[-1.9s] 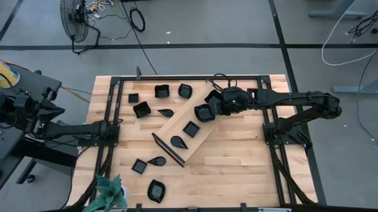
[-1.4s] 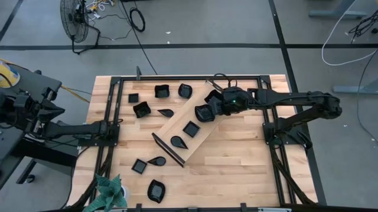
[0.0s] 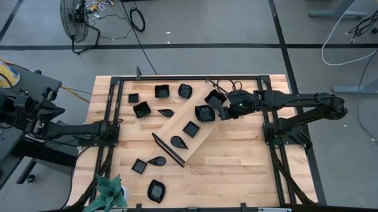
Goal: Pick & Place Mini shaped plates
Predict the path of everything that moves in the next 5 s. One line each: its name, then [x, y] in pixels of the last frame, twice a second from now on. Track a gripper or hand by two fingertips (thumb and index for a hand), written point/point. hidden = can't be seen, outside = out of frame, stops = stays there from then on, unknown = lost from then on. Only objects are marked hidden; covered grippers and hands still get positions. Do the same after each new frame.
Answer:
robot's right gripper: [218, 115]/[219, 115] [216, 116]/[216, 116] [213, 115]/[213, 115] [214, 114]/[214, 114] [213, 114]/[213, 114] [216, 114]/[216, 114] [214, 114]/[214, 114] [215, 114]/[215, 114] [215, 96]/[215, 96] [222, 75]/[222, 75] [220, 58]/[220, 58]

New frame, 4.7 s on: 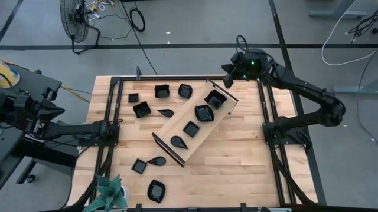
human hand: outside outside outside outside outside outside [248, 203]/[259, 199] [243, 203]/[255, 199] [240, 204]/[252, 200] [241, 201]/[254, 197] [238, 201]/[251, 196]
robot's right gripper: [221, 67]/[221, 67] [220, 58]/[220, 58] [229, 51]/[230, 51] [233, 58]/[233, 58] [230, 76]/[231, 76] [221, 83]/[227, 83] [215, 85]/[222, 86] [213, 87]/[220, 87] [213, 86]/[220, 87] [214, 86]/[222, 88] [213, 88]/[219, 89]

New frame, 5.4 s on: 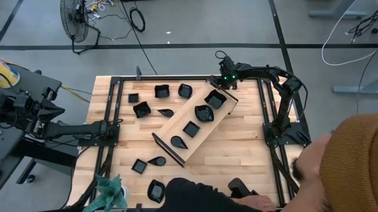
black teardrop-shaped dish: hidden hidden hidden hidden hidden [223, 73] [219, 76] [213, 82] [207, 87] [202, 97] [196, 111]
human hand: [237, 200]/[250, 196] [236, 197]/[249, 193] [235, 195]/[248, 191] [234, 193]/[247, 189] outside outside outside outside outside outside outside
robot's right gripper: [212, 87]/[217, 88] [210, 84]/[215, 85] [212, 86]/[215, 86] [213, 86]/[214, 86] [214, 84]/[214, 84] [221, 74]/[221, 74] [231, 59]/[231, 59] [228, 57]/[228, 57] [216, 73]/[216, 73] [205, 92]/[205, 92] [201, 104]/[201, 104]

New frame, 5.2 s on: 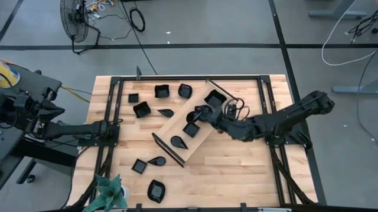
black teardrop-shaped dish: [194, 116] [180, 118] [171, 125] [176, 122] [180, 119] [184, 115] [185, 114] [186, 133] [187, 133] [182, 135] [180, 135]
robot's right gripper: [202, 111]/[202, 111] [188, 115]/[188, 115] [179, 115]/[179, 115] [178, 129]/[178, 129] [189, 137]/[189, 137] [186, 121]/[186, 121] [189, 119]/[189, 119] [189, 141]/[189, 141] [191, 138]/[191, 138] [189, 144]/[189, 144] [183, 142]/[183, 142]

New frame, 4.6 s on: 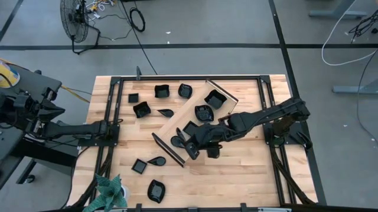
black teardrop-shaped dish: [181, 136] [180, 135] [180, 137] [180, 139] [180, 141] [179, 142] stops
robot's right gripper: [186, 143]/[186, 143] [183, 142]/[183, 142] [184, 144]/[184, 144] [184, 146]/[184, 146] [184, 148]/[184, 148] [182, 148]/[182, 148] [184, 145]/[183, 146] [190, 141]/[189, 140] [207, 130]/[206, 128] [216, 120]/[216, 120] [222, 115]/[222, 115]

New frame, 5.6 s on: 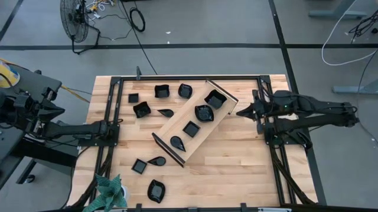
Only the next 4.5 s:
robot's right gripper: [236, 113]/[236, 113] [249, 110]/[249, 110] [256, 109]/[256, 109] [260, 109]/[260, 109] [264, 111]/[264, 111] [266, 111]/[266, 111] [268, 111]/[268, 111] stops

